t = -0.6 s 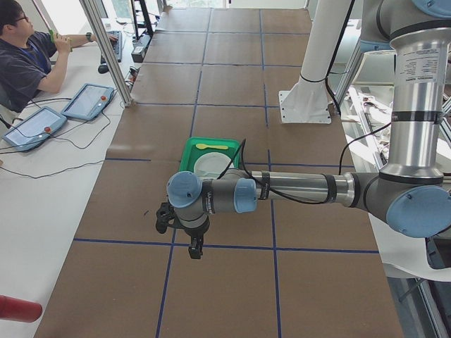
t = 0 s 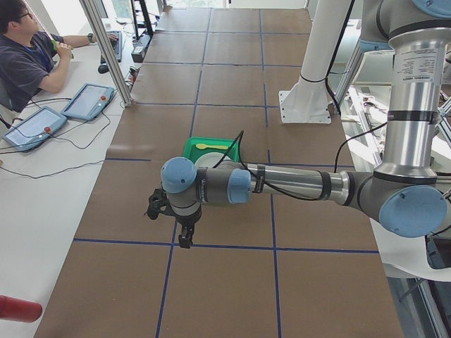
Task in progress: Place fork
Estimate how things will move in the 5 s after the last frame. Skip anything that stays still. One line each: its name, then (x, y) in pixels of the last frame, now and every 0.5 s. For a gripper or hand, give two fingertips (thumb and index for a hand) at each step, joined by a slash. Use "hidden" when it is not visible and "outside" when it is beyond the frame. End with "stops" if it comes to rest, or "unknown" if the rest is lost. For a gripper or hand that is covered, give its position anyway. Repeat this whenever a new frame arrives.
pale plastic fork: hidden hidden hidden (214, 174) (214, 174) (214, 174) (214, 174) (212, 175) (208, 178) (204, 180) (204, 185)
robot gripper: (185, 248)/(186, 244) (192, 223)/(193, 219) (200, 198)/(201, 194) (207, 178)/(207, 174) (211, 181)/(212, 175) (211, 179)/(212, 174) (210, 178)/(211, 174) (209, 178)/(209, 175) (206, 181)/(206, 177) (203, 183)/(204, 180) (202, 186)/(203, 182)
hand on the left: (59, 43)/(56, 44) (66, 50)/(66, 51) (74, 57)/(76, 59) (81, 63)/(86, 65) (88, 62)/(94, 66) (94, 62)/(100, 66) (101, 62)/(106, 66) (104, 62)/(109, 66) (104, 62)/(109, 66) (104, 62)/(109, 66) (96, 59)/(102, 62)

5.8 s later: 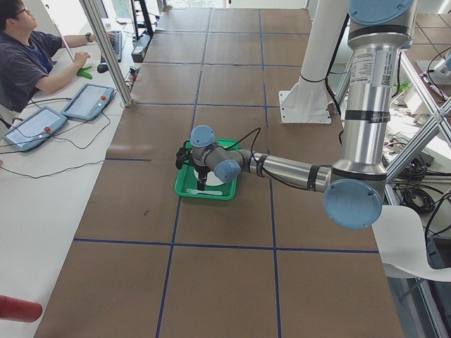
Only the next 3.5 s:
robot gripper: (201, 191)/(202, 187) (180, 189)/(181, 185) (174, 218)/(176, 214) (182, 235)/(183, 231) (192, 246)/(193, 242) (201, 255)/(202, 251) stops
hand on the left: (85, 54)/(90, 56) (68, 61)/(72, 65) (57, 63)/(61, 67) (52, 64)/(56, 68) (49, 65)/(53, 69) stops
hand on the right: (107, 40)/(115, 37) (90, 31)/(95, 28) (35, 28)/(33, 22) (16, 27)/(11, 21) (10, 28)/(5, 21) stops

